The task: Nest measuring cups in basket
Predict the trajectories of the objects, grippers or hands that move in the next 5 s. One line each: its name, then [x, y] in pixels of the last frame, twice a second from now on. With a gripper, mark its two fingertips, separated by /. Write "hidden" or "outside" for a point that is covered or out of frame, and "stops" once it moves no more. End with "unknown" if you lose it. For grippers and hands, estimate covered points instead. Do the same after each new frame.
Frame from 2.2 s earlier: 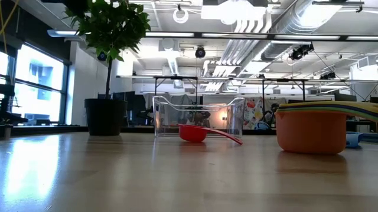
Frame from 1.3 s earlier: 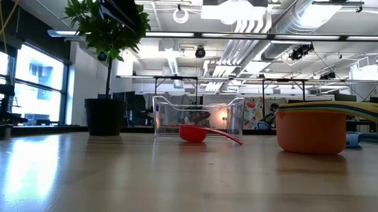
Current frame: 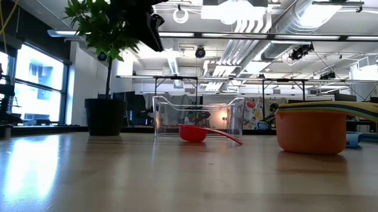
robot's left gripper: [161, 49]/[158, 49] [137, 54]/[133, 52] [121, 46]/[116, 41] [86, 25]/[78, 18] [40, 40]/[26, 32] outside outside outside outside outside outside

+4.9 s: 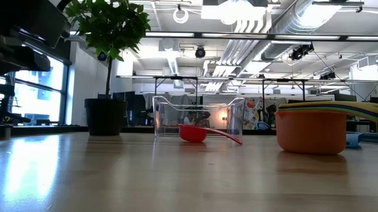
teal measuring cup: hidden hidden [40, 135] [124, 118] [174, 108] [170, 111] [161, 116] [162, 123] [172, 133] [175, 137] [175, 137]
robot's left gripper: outside outside [57, 130]/[57, 130] [142, 111]/[142, 111] [168, 109]/[169, 109] [163, 113]/[163, 113] [156, 115]/[157, 114] [155, 116]/[159, 114] [156, 111]/[162, 109] [152, 54]/[156, 50] [127, 11]/[128, 6]

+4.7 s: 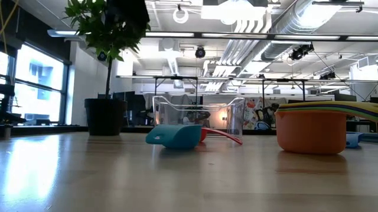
teal measuring cup: [175, 137] [175, 137] [175, 137] [175, 137] [175, 137] [178, 136] [189, 122] [203, 60] [219, 27] [233, 23] [246, 18]
robot's left gripper: [146, 30]/[147, 25] [115, 7]/[115, 2] outside outside [95, 2]/outside stops
robot's right gripper: outside outside/[222, 3] [203, 45]/[218, 50] [201, 103]/[217, 102] [189, 116]/[205, 115] [197, 133]/[206, 131] [207, 121]/[207, 121] [211, 58]/[211, 58] [223, 26]/[223, 26] [223, 25]/[223, 25] [231, 6]/[231, 6]

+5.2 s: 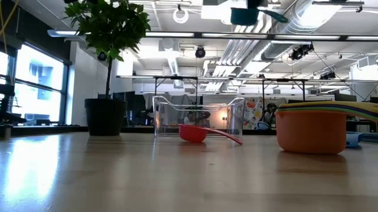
teal measuring cup: [251, 16] [271, 27] [292, 39] [312, 51] [318, 79] [323, 102] [324, 112] stops
robot's left gripper: [97, 4]/outside [102, 7]/[102, 3] [107, 13]/[108, 10] [112, 24]/[114, 21] stops
robot's right gripper: [248, 14]/[248, 14] [296, 33]/[296, 33] [314, 59]/[314, 59] [305, 65]/[305, 65] [320, 92]/[320, 92] [320, 101]/[320, 101] [315, 95]/[320, 98] [266, 44]/[268, 50] [227, 25]/[228, 31] outside/[209, 7] outside

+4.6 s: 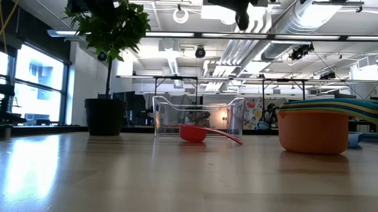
red measuring cup: [200, 134] [200, 134] [200, 134] [200, 134] [200, 134] [200, 133] [205, 126] [214, 96] [249, 77] [290, 72] [295, 47]
robot's right gripper: outside/[207, 1] outside [188, 23]/[189, 31] [187, 83]/[187, 86] [191, 122]/[191, 123] [194, 134]/[194, 134] [194, 126]/[194, 126] [199, 88]/[199, 88] [233, 70]/[233, 70] [274, 75]/[274, 75] [291, 63]/[291, 63]

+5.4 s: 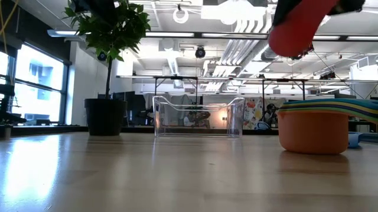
red measuring cup: [299, 26] [315, 47] [323, 69] [324, 81] [322, 100] [323, 104] [324, 108] stops
robot's right gripper: [275, 29]/[275, 29] [284, 36]/[284, 36] [292, 73]/[292, 73] [293, 82]/[294, 83] [291, 82]/[296, 83] [266, 68]/[275, 73] [290, 93]/[300, 97] [316, 105]/[326, 107] [306, 94]/[316, 97] [274, 51]/[283, 56] [293, 40]/[300, 42]

